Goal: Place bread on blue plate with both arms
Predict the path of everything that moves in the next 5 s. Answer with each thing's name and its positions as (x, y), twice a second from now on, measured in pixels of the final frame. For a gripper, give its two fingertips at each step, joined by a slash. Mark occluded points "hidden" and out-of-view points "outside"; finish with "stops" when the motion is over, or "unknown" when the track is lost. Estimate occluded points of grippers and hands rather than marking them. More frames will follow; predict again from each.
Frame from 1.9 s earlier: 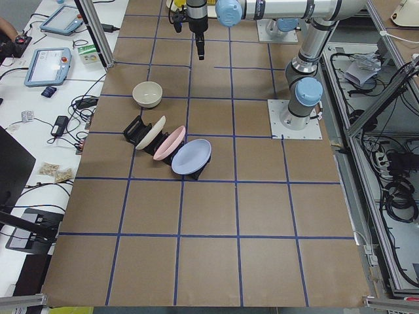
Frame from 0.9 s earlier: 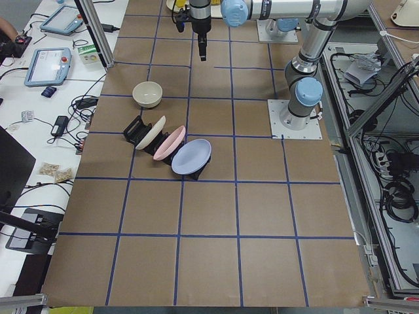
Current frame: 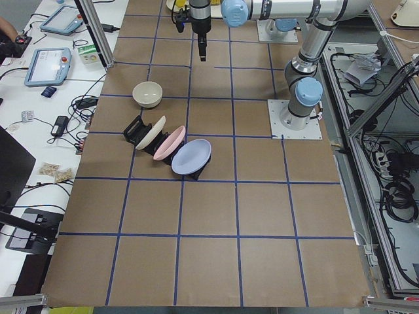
blue plate: (191, 156) (191, 156) (191, 156) (191, 156) (191, 156) (191, 156) (191, 156) (197, 155) (202, 153) (214, 142) (210, 113)
robot's left gripper: (203, 62)/(203, 48) (201, 72)/(198, 58) (203, 110)/(196, 94) (211, 148)/(203, 129) (208, 167)/(201, 147) (205, 175)/(197, 157) (204, 176)/(196, 160) (202, 171)/(200, 166) (205, 169)/(205, 169) (216, 161)/(216, 161) (231, 133)/(231, 133)
robot's right gripper: outside outside outside outside (206, 3)/outside (209, 6)/outside (210, 7)/(209, 1) (210, 7)/(209, 4) (208, 4)/(208, 2) outside outside

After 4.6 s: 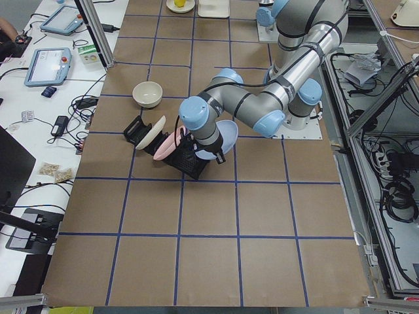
blue plate: (217, 139) (209, 106) (200, 72) (194, 63) (189, 58) (184, 54) (187, 60) (188, 60) stops
yellow ridged bread: hidden hidden hidden hidden hidden hidden (196, 3) (194, 12) (193, 22) (192, 38) (192, 50)
robot's left gripper: (221, 157)/(221, 157) (229, 126)/(229, 126) (205, 83)/(205, 83) (193, 61)/(193, 61) (190, 62)/(190, 62) (186, 67)/(186, 67) (189, 72)/(189, 72) (191, 74)/(190, 71) (183, 73)/(181, 59) (177, 79)/(175, 65) (189, 70)/(188, 57)
robot's right gripper: outside outside outside outside outside (200, 2)/outside (195, 12)/(194, 9) (193, 21)/(193, 18) (191, 31)/(191, 29) (191, 46)/(192, 43) (189, 57)/(190, 54)

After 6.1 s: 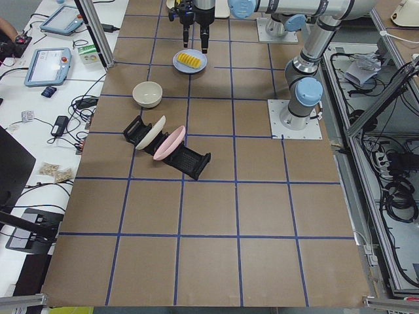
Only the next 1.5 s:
robot's right gripper: (186, 49)/(187, 41) (190, 11)/(192, 4) outside outside

